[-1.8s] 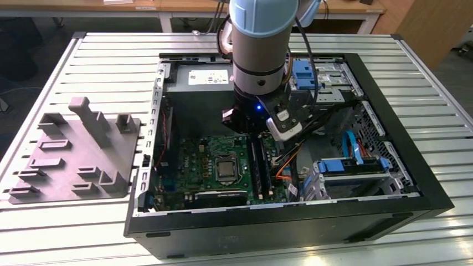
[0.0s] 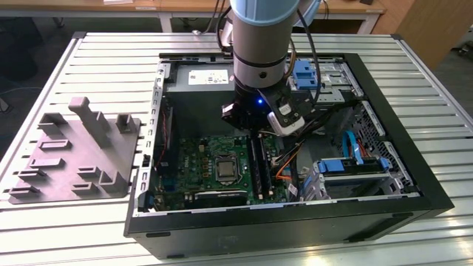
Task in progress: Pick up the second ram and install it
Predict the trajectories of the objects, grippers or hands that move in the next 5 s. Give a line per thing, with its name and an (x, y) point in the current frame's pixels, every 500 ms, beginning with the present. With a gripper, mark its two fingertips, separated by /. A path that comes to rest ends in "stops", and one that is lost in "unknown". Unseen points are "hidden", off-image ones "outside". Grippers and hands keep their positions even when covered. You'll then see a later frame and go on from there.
gripper: (255, 139)/(255, 139) (256, 140)/(255, 140) (256, 141)/(256, 141) (256, 142)/(256, 142) (256, 142)/(256, 143) (256, 144)/(256, 144) (256, 145)/(256, 145) (257, 147)/(256, 147) stops

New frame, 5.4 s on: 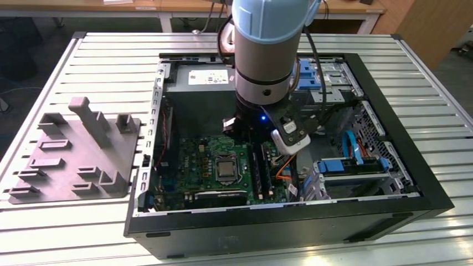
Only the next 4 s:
gripper: (257, 152)/(257, 152) (258, 153)/(257, 153) (258, 154)/(258, 154) (258, 155)/(258, 155) (258, 158)/(258, 158) (259, 162)/(259, 162) (260, 168)/(260, 168) (261, 170)/(261, 170) (262, 173)/(262, 173)

